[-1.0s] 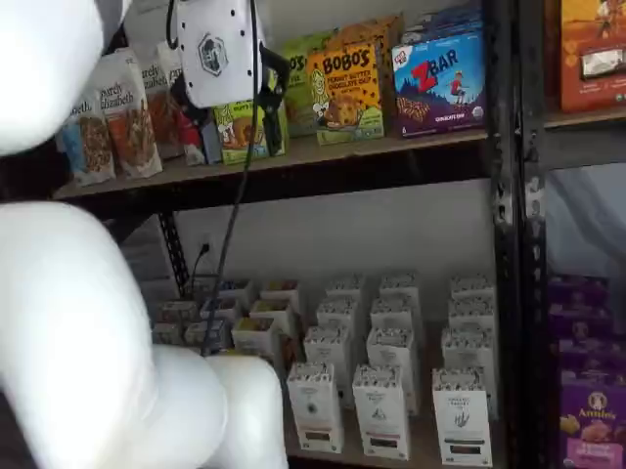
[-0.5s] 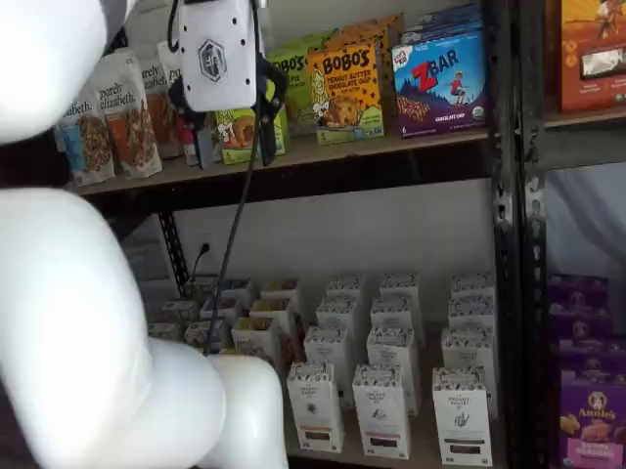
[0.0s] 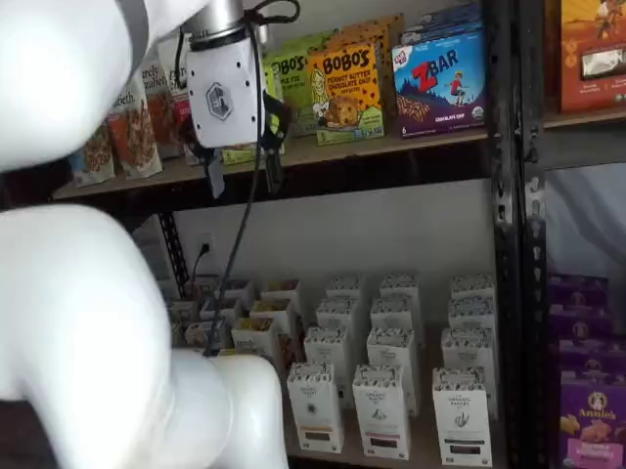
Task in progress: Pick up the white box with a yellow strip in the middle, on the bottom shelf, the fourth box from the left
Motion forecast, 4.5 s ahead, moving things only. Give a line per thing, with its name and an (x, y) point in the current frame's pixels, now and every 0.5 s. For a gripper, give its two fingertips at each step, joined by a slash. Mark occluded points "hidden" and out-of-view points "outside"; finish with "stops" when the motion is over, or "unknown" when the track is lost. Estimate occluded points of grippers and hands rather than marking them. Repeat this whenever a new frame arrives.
gripper: (219, 184)/(273, 181) (226, 228)/(276, 225) (235, 266)/(281, 262) (237, 293)/(280, 292) (234, 317)/(274, 317) (238, 332)/(276, 332) (253, 339)/(289, 339) (265, 350)/(300, 350) (271, 360)/(305, 360) (273, 358)/(306, 357)

